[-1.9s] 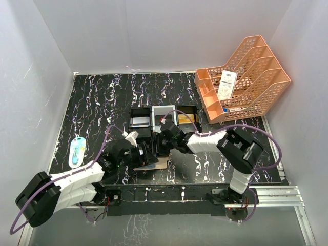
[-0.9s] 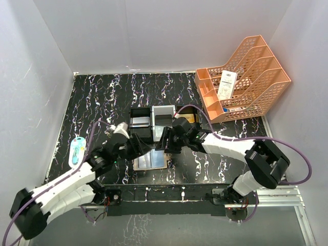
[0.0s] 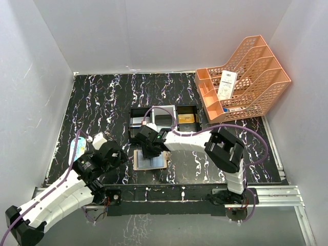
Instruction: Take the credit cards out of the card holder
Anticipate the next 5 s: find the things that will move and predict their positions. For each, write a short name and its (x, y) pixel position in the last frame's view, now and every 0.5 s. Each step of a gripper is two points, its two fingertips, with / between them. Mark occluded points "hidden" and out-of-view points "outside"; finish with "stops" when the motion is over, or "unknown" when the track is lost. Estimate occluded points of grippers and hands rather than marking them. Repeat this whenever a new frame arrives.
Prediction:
silver card with black stripe: (144, 159) (144, 159) (144, 159) (145, 159) (146, 157) (147, 157) (148, 157) (149, 157) (150, 157) (153, 157) (160, 158)
robot's left gripper: (117, 162)/(127, 156) (119, 162)/(130, 156) (126, 159)/(136, 154) (121, 161)/(131, 155) (119, 162)/(130, 155) (132, 158)/(142, 153) (141, 157)/(149, 155) (149, 158)/(152, 157) (151, 158)/(154, 157) (152, 157)/(156, 155) (157, 157)/(165, 154)
robot's right gripper: (145, 158)/(148, 157) (148, 157)/(148, 157) (147, 154)/(147, 154) (140, 157)/(145, 156) (145, 156)/(145, 156) (148, 155)/(148, 155) (150, 156)/(150, 156) (152, 155)/(152, 155) (154, 147)/(158, 148) (161, 141)/(171, 143) (164, 143)/(175, 146)

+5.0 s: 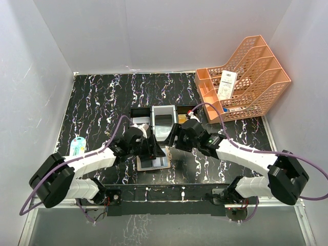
robot's left gripper: (157, 157)/(165, 155) (146, 154)/(155, 151) (135, 154)/(148, 149) (128, 148)/(141, 142) (140, 151)/(152, 146) (148, 156)/(157, 152) (152, 160)/(157, 157) (154, 160)/(157, 158) (155, 160)/(155, 160) stops
robot's right gripper: (164, 143)/(175, 146) (159, 144)/(167, 146) (155, 150)/(164, 153) (152, 148)/(162, 150) (156, 152)/(163, 153) (159, 155)/(163, 156) (161, 158)/(164, 158) (162, 158)/(163, 158) (161, 159)/(162, 159) (162, 158)/(163, 159) (156, 154)/(158, 155)

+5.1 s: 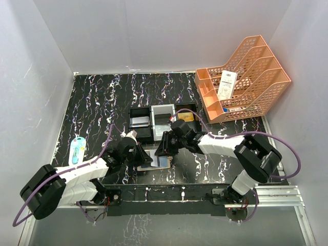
silver card with black stripe: (155, 158) (154, 158) (151, 158) (149, 156) (148, 153) (149, 150) (149, 147) (153, 147) stops
robot's left gripper: (152, 160)/(152, 160) (154, 160)/(154, 160) (151, 160)/(151, 160) (149, 157)/(149, 157) (149, 155)/(149, 155) (150, 151)/(150, 151) (147, 149)/(147, 149) (150, 149)/(150, 149) stops
robot's right gripper: (155, 154)/(157, 155) (157, 158)/(159, 158) (159, 157)/(161, 157) (155, 150)/(160, 151) (153, 148)/(161, 149) (156, 147)/(162, 148) (159, 147)/(163, 147) (157, 149)/(159, 149) (156, 150)/(157, 150) (156, 149)/(157, 150) (157, 146)/(157, 146)

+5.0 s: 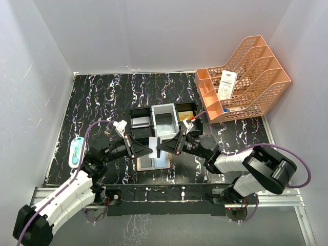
silver card with black stripe: (155, 147) (155, 147) (155, 147) (156, 145) (157, 141) (158, 128) hidden hidden hidden hidden hidden
robot's left gripper: (152, 150)/(152, 150) (152, 150)/(152, 150) (152, 149)/(152, 149) (150, 150)/(153, 149) (135, 143)/(146, 141) (109, 137)/(126, 133) (96, 138)/(113, 132) (89, 138)/(107, 130) stops
robot's right gripper: (157, 146)/(157, 146) (156, 148)/(156, 148) (156, 147)/(156, 147) (156, 145)/(156, 145) (158, 142)/(158, 142) (158, 128)/(158, 128) (146, 118)/(146, 118) (142, 117)/(142, 117) (140, 117)/(140, 117) (140, 119)/(141, 117) (140, 123)/(141, 118)

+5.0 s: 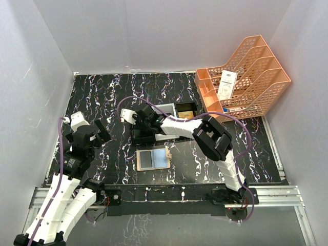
robot's left gripper: (88, 138)/(105, 130) (88, 139)/(105, 130) (86, 139)/(104, 131) (87, 139)/(105, 131) (87, 139)/(105, 130) (88, 139)/(106, 131) (93, 137)/(111, 130) (102, 136)/(119, 132) (126, 149)/(138, 144) (135, 153)/(141, 150) (141, 158)/(143, 157)
robot's right gripper: (140, 123)/(141, 118) (136, 122)/(138, 121) (139, 130)/(140, 129) (140, 126)/(142, 125) (138, 125)/(142, 124) (139, 125)/(146, 123) (151, 138)/(164, 137) (154, 150)/(166, 153) (148, 152)/(155, 154) (148, 157)/(152, 158) (150, 159)/(152, 160)

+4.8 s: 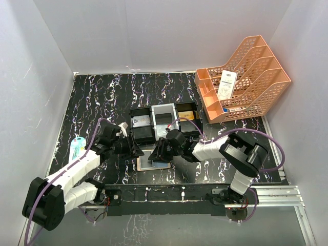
robot's left gripper: (140, 155)/(143, 154) (143, 163)/(144, 163) (141, 163)/(142, 163) (141, 164)/(141, 164) (141, 164)/(141, 164) (141, 164)/(141, 164) (141, 164)/(141, 164) (143, 157)/(144, 157) (144, 160)/(144, 160) (143, 162)/(143, 162) (142, 163)/(142, 163)

